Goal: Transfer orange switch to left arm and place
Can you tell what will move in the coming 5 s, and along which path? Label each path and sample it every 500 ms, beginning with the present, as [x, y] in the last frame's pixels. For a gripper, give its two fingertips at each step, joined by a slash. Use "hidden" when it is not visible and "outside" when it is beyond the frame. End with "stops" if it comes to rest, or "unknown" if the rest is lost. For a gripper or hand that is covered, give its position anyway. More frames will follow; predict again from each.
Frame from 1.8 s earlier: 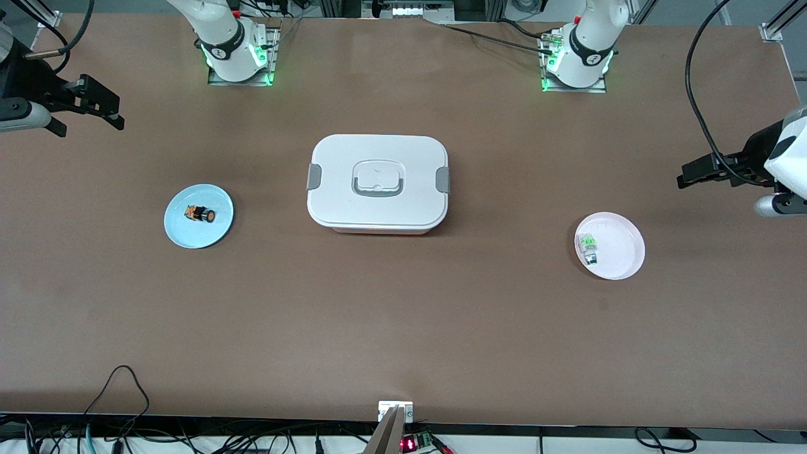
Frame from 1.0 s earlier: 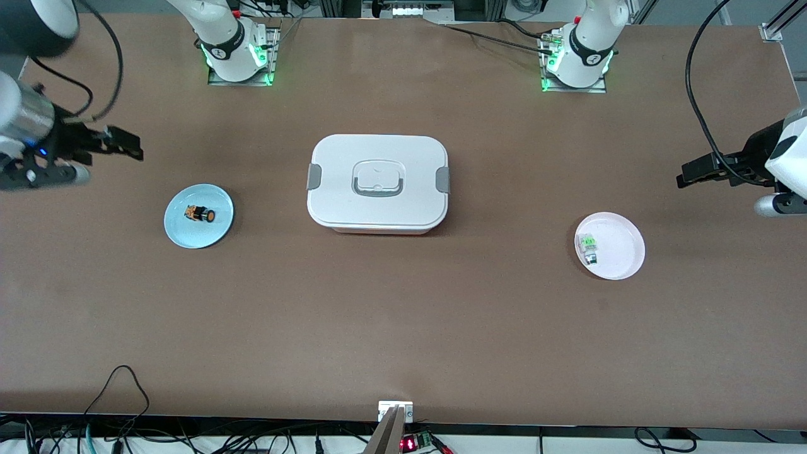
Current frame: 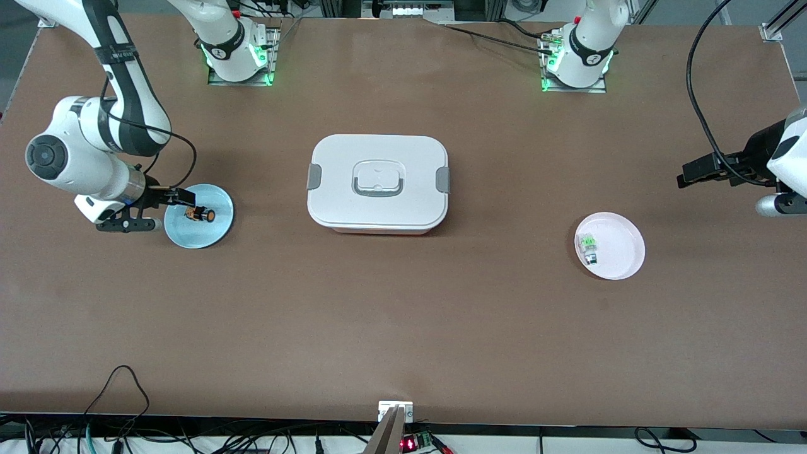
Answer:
orange and black switch: [199, 213] [199, 213] [199, 213] [206, 215] [224, 218] [292, 217] [359, 184] [432, 148] [477, 119] [487, 112] [488, 112]
robot's left gripper: [680, 183]/[727, 182] [682, 183]/[729, 181] [683, 183]/[730, 181] [684, 183]/[730, 181] [684, 183]/[731, 181] [683, 183]/[730, 181] [682, 183]/[729, 181] [660, 181]/[700, 183] [618, 181]/[646, 185] [571, 150]/[573, 154] [548, 114]/[548, 118]
robot's right gripper: [158, 205]/[191, 204] [175, 214]/[206, 213] [182, 216]/[212, 215] [189, 218]/[212, 217] [205, 235]/[230, 225] [284, 232]/[306, 211] [355, 201]/[375, 173] [429, 172]/[448, 140] [477, 139]/[497, 105] [483, 137]/[504, 102] [484, 136]/[505, 101]

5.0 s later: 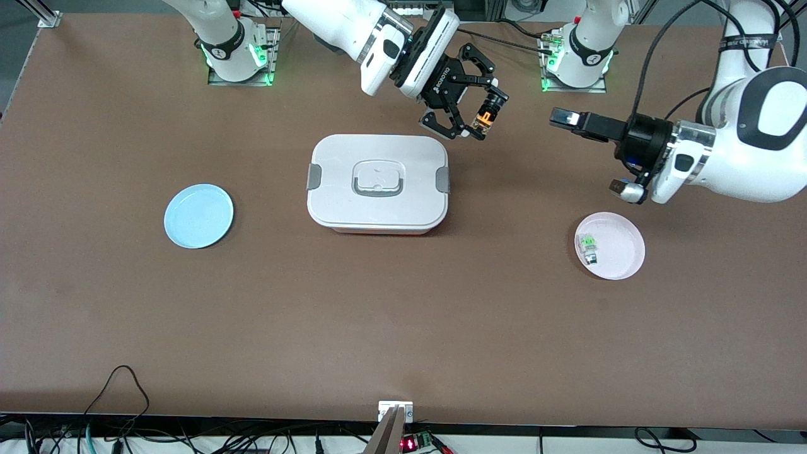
orange and black switch: [488, 112] [489, 111] [491, 109] [493, 108] [494, 109] [498, 111] [507, 117] [543, 141] [589, 162] [607, 198] [625, 234]
robot's left gripper: [551, 115]/[550, 119] [501, 116]/[503, 116] [486, 120]/[489, 118] [482, 121]/[484, 119] [483, 120]/[485, 119] [485, 121]/[487, 120] [500, 131]/[502, 130] [537, 153]/[543, 151] [586, 173]/[597, 172] [628, 214]/[642, 214] [626, 244]/[640, 246]
robot's right gripper: [484, 136]/[504, 102] [485, 135]/[506, 100] [487, 133]/[507, 98] [488, 132]/[509, 97] [489, 132]/[510, 96] [484, 136]/[512, 89] [485, 137]/[513, 90] [460, 157]/[488, 115] [360, 196]/[390, 164] [262, 203]/[296, 179] [196, 197]/[234, 180]

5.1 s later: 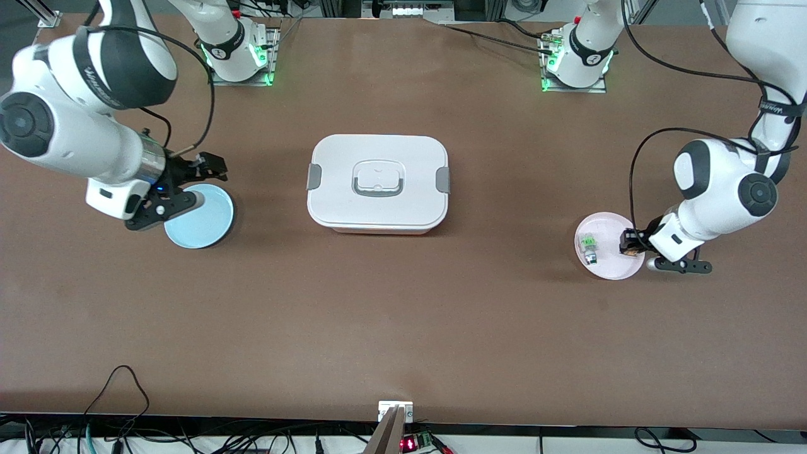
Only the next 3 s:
robot's left gripper: [621, 249]/[635, 250] [614, 256]/[628, 257] [615, 253]/[645, 255] [630, 228]/[671, 233] [680, 160]/[735, 167] [684, 153]/[740, 160] [681, 151]/[736, 155]
robot's right gripper: [183, 193]/[222, 177] [136, 178]/[181, 168] [106, 146]/[156, 146] [95, 131]/[146, 131] [92, 117]/[144, 117] [81, 111]/[135, 111] [71, 106]/[125, 106]

